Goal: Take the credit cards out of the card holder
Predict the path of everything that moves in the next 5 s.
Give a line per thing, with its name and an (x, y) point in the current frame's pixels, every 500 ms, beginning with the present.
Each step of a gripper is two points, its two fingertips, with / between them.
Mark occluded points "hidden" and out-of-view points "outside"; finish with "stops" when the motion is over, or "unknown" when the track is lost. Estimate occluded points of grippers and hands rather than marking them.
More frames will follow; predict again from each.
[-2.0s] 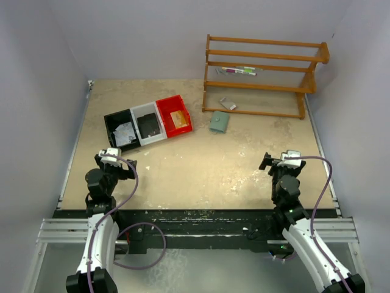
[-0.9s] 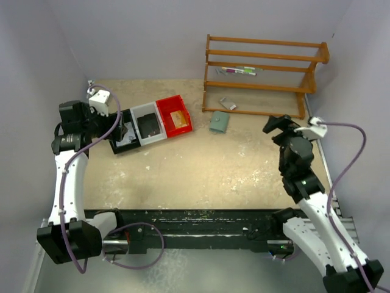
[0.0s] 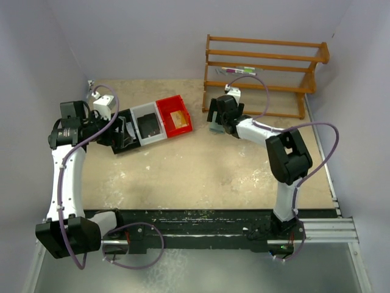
green card holder: (219, 122) (219, 122) hidden (210, 143) (207, 145) (207, 145) (203, 146) (191, 145) (167, 137) (150, 134) (147, 137)
robot's left gripper: (114, 136)/(133, 139) (116, 133)/(134, 137) (115, 134)/(133, 139) (115, 134)/(133, 141) (117, 134)/(135, 141) (118, 135)/(136, 143) (119, 135)/(136, 143) (119, 135)/(136, 141) (125, 134)/(141, 137) (134, 134)/(141, 135) (136, 138)/(143, 138)
robot's right gripper: (213, 113)/(231, 117) (210, 119)/(226, 120) (197, 127)/(210, 126) (202, 150)/(217, 146) (195, 151)/(212, 144) (200, 151)/(217, 144) (201, 152)/(213, 146) (191, 155)/(202, 147) (162, 144)/(173, 134) (148, 149)/(159, 137) (145, 150)/(155, 137)

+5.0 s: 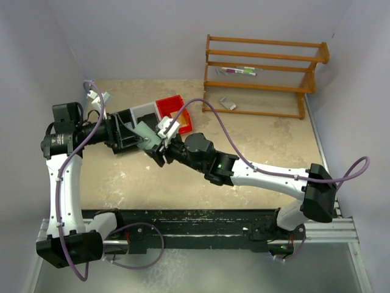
robot's left gripper: (136, 138)/(143, 138) (140, 138)/(141, 138) (141, 137)/(142, 138) (141, 138)/(144, 140) (138, 133)/(143, 137) (141, 138)/(142, 139) (140, 131)/(141, 132) stops
robot's right gripper: (145, 150)/(155, 137) (142, 153)/(156, 136) (153, 151)/(154, 139) (154, 155)/(153, 154) (154, 150)/(154, 147) (155, 151)/(155, 148) (160, 148)/(164, 140) (159, 136)/(160, 129) (175, 143)/(177, 134) (160, 136)/(161, 128) (158, 134)/(159, 127)

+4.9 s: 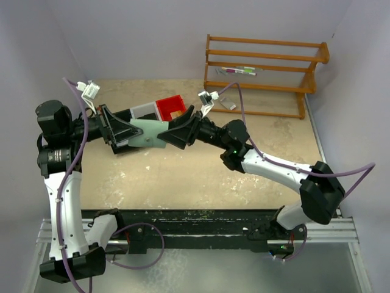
green card holder: (148, 133) (149, 137) (153, 144) (151, 150) (150, 145) (142, 136) (139, 134) stops
robot's left gripper: (141, 129)/(142, 129) (139, 128)/(144, 133) (139, 137)/(146, 144) (148, 147)/(150, 150) (148, 143)/(150, 145) (137, 131)/(140, 132) (136, 130)/(140, 130) (136, 130)/(139, 130) stops
robot's right gripper: (158, 134)/(159, 127) (158, 136)/(158, 135) (159, 140)/(160, 138) (154, 147)/(154, 145) (152, 134)/(160, 127) (162, 122)/(177, 119) (140, 135)/(152, 132) (142, 129)/(148, 128) (138, 133)/(144, 133) (137, 138)/(141, 139) (142, 136)/(143, 136)

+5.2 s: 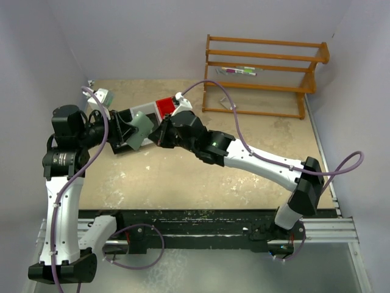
green card holder: (140, 131) (143, 131) (148, 132) (153, 135) (155, 137) (156, 143) (159, 149) (164, 158) (163, 168) (151, 179) (147, 180)
robot's left gripper: (134, 127)/(138, 128) (135, 127)/(139, 129) (144, 128)/(147, 129) (148, 130)/(150, 131) (150, 131)/(151, 131) (138, 126)/(151, 131) (140, 136)/(151, 148) (141, 143)/(148, 162) (150, 145)/(154, 167) (152, 154)/(151, 182) (153, 154)/(152, 181)
robot's right gripper: (149, 135)/(149, 135) (157, 139)/(169, 139) (161, 140)/(166, 132) (162, 149)/(160, 144) (163, 150)/(162, 149) (155, 146)/(155, 146) (157, 148)/(157, 148) (165, 158)/(165, 158) (155, 176)/(155, 176) (152, 181)/(152, 181) (150, 181)/(150, 181)

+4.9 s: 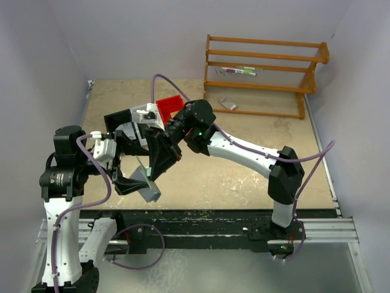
green card holder: (146, 181) (148, 177) (151, 174) (150, 176) (158, 180) (157, 180) (155, 179) (155, 180) (155, 180) (159, 176) (164, 171)
robot's left gripper: (153, 155)/(152, 182) (153, 158)/(153, 173) (153, 153)/(152, 180) (152, 154)/(151, 180) (151, 163)/(151, 173) (152, 161)/(152, 173) (143, 148)/(149, 159) (146, 161)/(153, 169) (150, 168)/(151, 169) (157, 164)/(157, 164) (162, 162)/(162, 162)
robot's right gripper: (150, 181)/(150, 181) (148, 173)/(148, 173) (151, 164)/(151, 164) (147, 172)/(147, 172) (152, 162)/(151, 162) (163, 155)/(152, 150) (171, 137)/(181, 127) (182, 154)/(193, 143) (182, 153)/(192, 142) (185, 166)/(193, 154) (182, 172)/(192, 157)

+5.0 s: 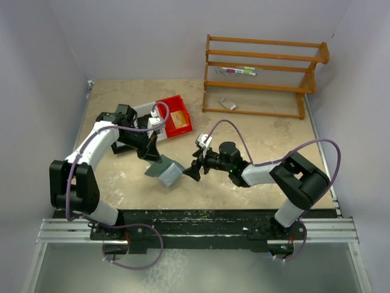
green card holder: (165, 170) (166, 168) (165, 168) (165, 167) (163, 164) (162, 163) (170, 164) (179, 166) (182, 160) (180, 153) (172, 149)
robot's left gripper: (162, 162)/(162, 162) (164, 160)/(164, 160) (164, 161)/(164, 161) (164, 161)/(164, 161) (163, 161)/(163, 161) (163, 163)/(163, 163) (168, 164)/(168, 164) (170, 154)/(168, 161) (165, 160)/(164, 171) (169, 159)/(168, 163) (161, 155)/(161, 155)
robot's right gripper: (182, 171)/(191, 156) (181, 172)/(190, 156) (180, 171)/(189, 154) (176, 173)/(183, 155) (167, 166)/(174, 148) (164, 166)/(169, 148) (161, 168)/(162, 148) (168, 162)/(168, 162) (170, 154)/(170, 154) (163, 147)/(163, 147) (164, 149)/(164, 143)

